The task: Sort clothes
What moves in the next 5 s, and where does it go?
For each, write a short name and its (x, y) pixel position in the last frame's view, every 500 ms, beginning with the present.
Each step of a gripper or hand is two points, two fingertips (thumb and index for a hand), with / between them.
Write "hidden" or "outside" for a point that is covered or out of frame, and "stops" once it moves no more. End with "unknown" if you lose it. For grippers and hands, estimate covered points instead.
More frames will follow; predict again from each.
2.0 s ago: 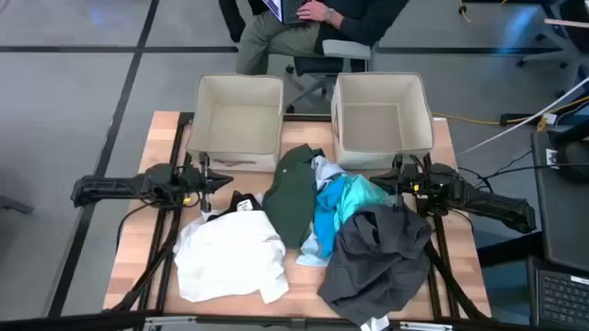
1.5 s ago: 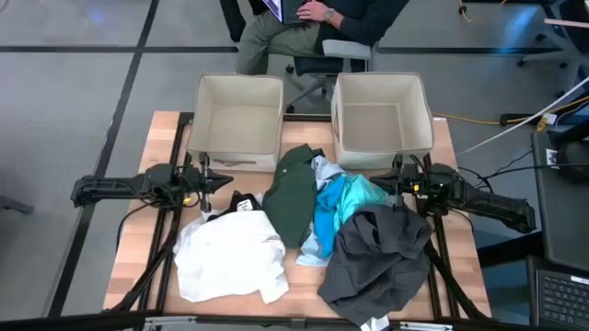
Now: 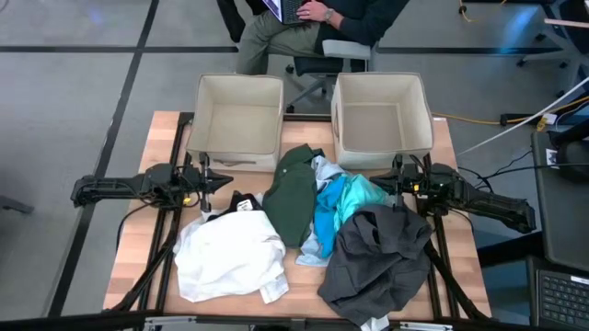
robot's left gripper: (234, 179)/(234, 179) (234, 179)/(234, 179) (234, 179)/(234, 179) (233, 179)/(233, 179) (229, 173)/(229, 174) (227, 165)/(227, 165) (267, 169)/(267, 169) (292, 195)/(292, 195) (302, 187)/(302, 194) (299, 179)/(302, 198) (295, 182)/(299, 200)
robot's right gripper: (369, 180)/(369, 180) (369, 181)/(369, 180) (369, 181)/(369, 180) (369, 181)/(369, 180) (369, 180)/(369, 180) (370, 179)/(370, 179) (373, 176)/(373, 176) (373, 176)/(373, 176) (378, 175)/(378, 174) (387, 176)/(385, 166) (375, 175)/(374, 154)

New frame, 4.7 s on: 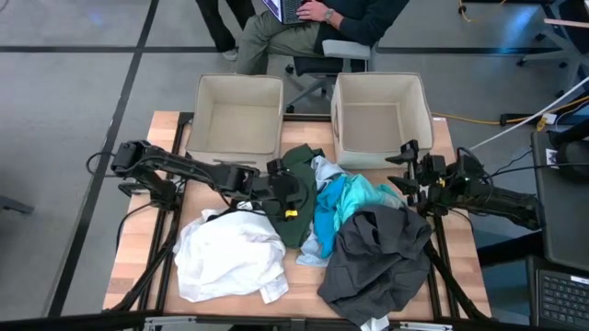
dark green shirt: (292, 194) (292, 194) (291, 194) (291, 194) (291, 193) (292, 190) (293, 187) (285, 154) (273, 112) (241, 70) (244, 90)
hand on the right: (304, 5)/(296, 11) (304, 5)/(296, 11) (304, 5)/(296, 11) (304, 5)/(296, 11) (304, 5)/(296, 11) (304, 5)/(297, 12) (304, 5)/(297, 13) (304, 6)/(297, 13) (304, 6)/(296, 13) (303, 4)/(295, 10) (302, 19)/(299, 26)
robot's left gripper: (298, 181)/(301, 200) (292, 185)/(296, 202) (292, 195)/(294, 211) (293, 202)/(293, 206) (295, 200)/(295, 201) (300, 190)/(300, 191) (295, 168)/(295, 169) (288, 130)/(288, 131) (267, 77)/(267, 78) (227, 23)/(229, 24) (245, 65)/(246, 66)
robot's right gripper: (387, 177)/(384, 159) (368, 173)/(367, 153) (355, 173)/(354, 153) (354, 173)/(354, 153) stops

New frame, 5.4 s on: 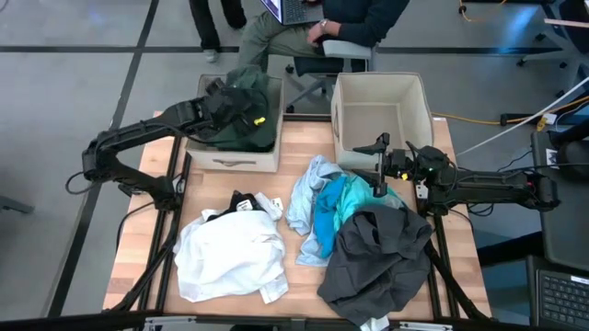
dark green shirt: (242, 113) (240, 125) stops
robot's left gripper: (245, 99)/(246, 100) (239, 122)/(239, 123) (236, 131)/(239, 135) (233, 112)/(242, 121) (254, 131)/(260, 144) (262, 188)/(264, 203) (261, 222)/(263, 237) (257, 234)/(257, 249) (254, 231)/(254, 245) (254, 235)/(254, 237) (263, 236)/(263, 236)

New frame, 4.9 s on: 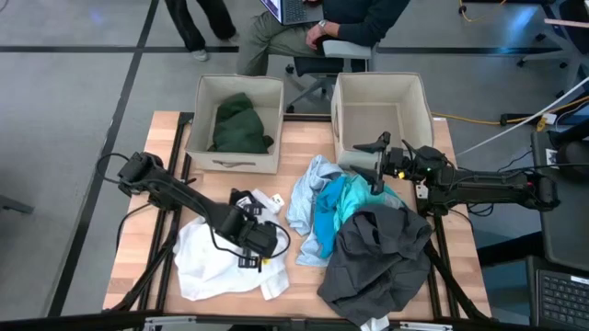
white shirt: (231, 255) (239, 246) (266, 227) (283, 210) (286, 209) (290, 208) (294, 208) (294, 210) (294, 202) (303, 185) (334, 144)
white socks: (268, 203) (271, 202) hidden hidden hidden hidden hidden hidden hidden (277, 216) (278, 209)
black socks: (237, 205) (240, 204) (248, 216) (257, 219) (253, 219) (250, 219) stops
robot's left gripper: (261, 237)/(261, 237) (274, 221)/(274, 221) (280, 183)/(280, 183) (293, 158)/(293, 158) (315, 155)/(315, 155) (320, 157)/(320, 157) (329, 179)/(329, 180) (329, 182)/(329, 184) (281, 149)/(284, 164) (261, 162)/(264, 175) (261, 157)/(265, 169)
robot's right gripper: (350, 165)/(353, 147) (350, 165)/(353, 146) (350, 165)/(353, 146) (356, 174)/(354, 155) (351, 184)/(347, 164) (322, 190)/(321, 169) (306, 196)/(305, 174) (299, 186)/(298, 185) (306, 172)/(306, 171) (319, 148)/(319, 146) (336, 97)/(337, 95)

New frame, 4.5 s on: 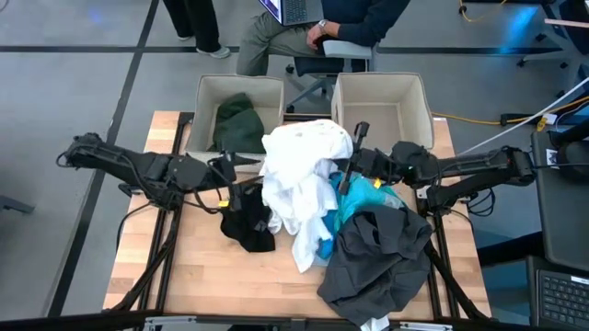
white shirt: (303, 185) (334, 144) (365, 103) (393, 71) (408, 77) (392, 89) (376, 106) (376, 117) stops
white socks: (277, 216) (278, 209) (279, 202) (280, 197) stops
robot's right gripper: (319, 148)/(319, 146) (336, 97)/(337, 95) (385, 35)/(387, 34) outside outside (407, 41)/(408, 40) (385, 77)/(385, 77) (377, 105)/(379, 104) (375, 116)/(377, 115) (375, 112)/(389, 102) (336, 133)/(345, 118)

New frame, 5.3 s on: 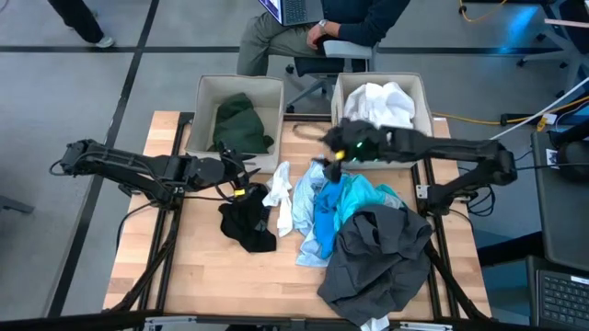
white socks: (280, 197) (280, 197) (280, 197) (280, 197) (280, 194) (281, 192) (287, 184) (302, 167) (335, 133) (356, 114) (363, 109)
hand on the left: outside outside outside outside outside outside outside outside (194, 46)/(191, 57) (178, 47)/(174, 56) (152, 48)/(146, 54)
robot's left gripper: (256, 157)/(260, 168) (255, 163)/(258, 175) (248, 165)/(251, 177) (248, 165)/(251, 177) (248, 165)/(251, 177) (252, 167)/(255, 179) (256, 169)/(259, 181) stops
robot's right gripper: (312, 161)/(318, 143) (287, 190)/(289, 171) (275, 197)/(279, 180) (279, 199)/(283, 183) (283, 199)/(285, 190) (286, 192)/(286, 190) (289, 182)/(290, 179) (304, 165)/(305, 162) (338, 129)/(340, 125) (377, 96)/(380, 94) (383, 104)/(387, 102)

